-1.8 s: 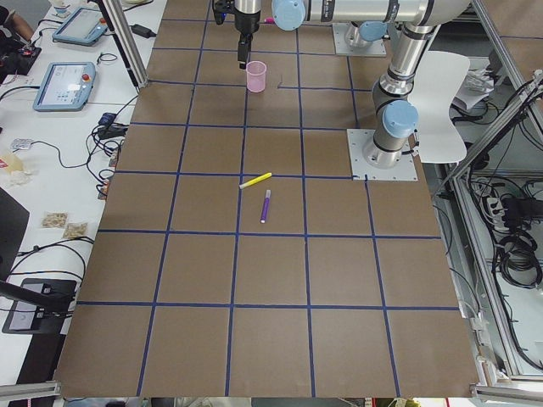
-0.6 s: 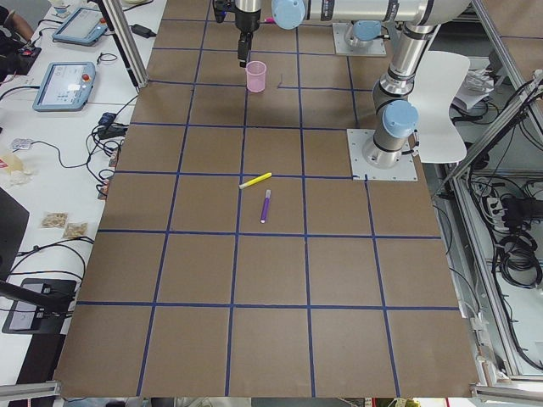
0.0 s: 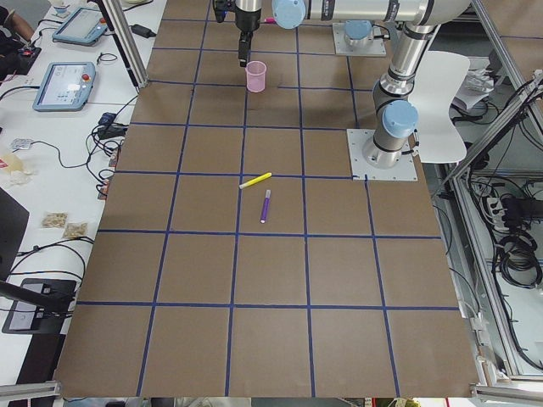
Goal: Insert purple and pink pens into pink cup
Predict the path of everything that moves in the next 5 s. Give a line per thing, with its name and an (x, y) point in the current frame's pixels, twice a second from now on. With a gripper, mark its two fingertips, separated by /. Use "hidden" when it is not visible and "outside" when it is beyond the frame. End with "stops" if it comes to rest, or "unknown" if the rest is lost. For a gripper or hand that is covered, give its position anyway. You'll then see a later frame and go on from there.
pink pen: (273, 20) (273, 20) (273, 20) hidden hidden (270, 13) (255, 16) (245, 25) (245, 42) (244, 48) (245, 57)
right gripper: (243, 67)/(245, 58) (242, 70)/(246, 61) (241, 82)/(247, 72) (240, 110)/(249, 99) (245, 149)/(265, 136) (247, 181)/(275, 168) (243, 193)/(272, 187) (242, 202)/(271, 201) (248, 205)/(274, 205) (253, 208)/(275, 208) (258, 209)/(273, 209)
left gripper: outside outside outside outside outside (263, 14)/(263, 10) (248, 14)/(250, 11) (239, 21)/(241, 18) (239, 38)/(242, 35) (239, 44)/(241, 41) (238, 49)/(241, 45)

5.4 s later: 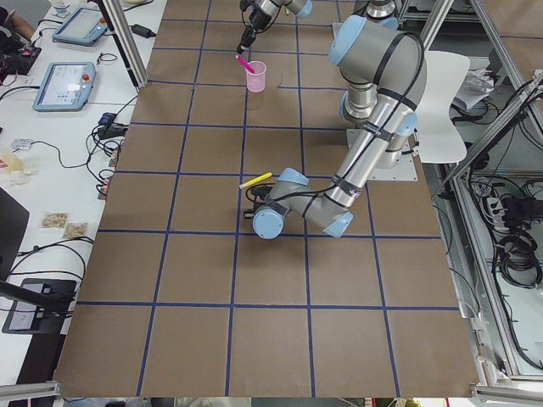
purple pen: hidden hidden hidden hidden hidden (250, 69) (253, 67) (256, 65) (257, 67) (256, 72) (256, 78)
pink pen: (247, 66) (250, 71) (254, 76) stops
right gripper: (262, 209)/(269, 209) (260, 202)/(267, 202) (259, 194)/(266, 194) (256, 166)/(262, 166) (251, 118)/(258, 118) (247, 72)/(253, 71) (251, 67)/(256, 66) (254, 61)/(260, 62) (256, 60)/(261, 61) (251, 57)/(261, 60) (240, 46)/(262, 55)
left gripper: (238, 54)/(242, 47) (234, 44)/(237, 37) (230, 35)/(232, 27) outside outside outside outside outside outside outside outside

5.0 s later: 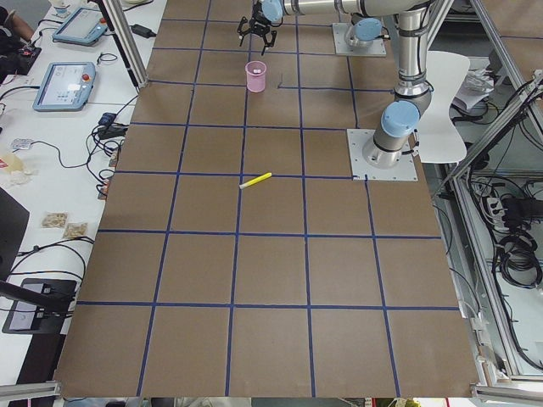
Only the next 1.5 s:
right gripper: (240, 46)/(262, 55) (242, 53)/(259, 56) (244, 60)/(255, 57) (246, 68)/(252, 58)

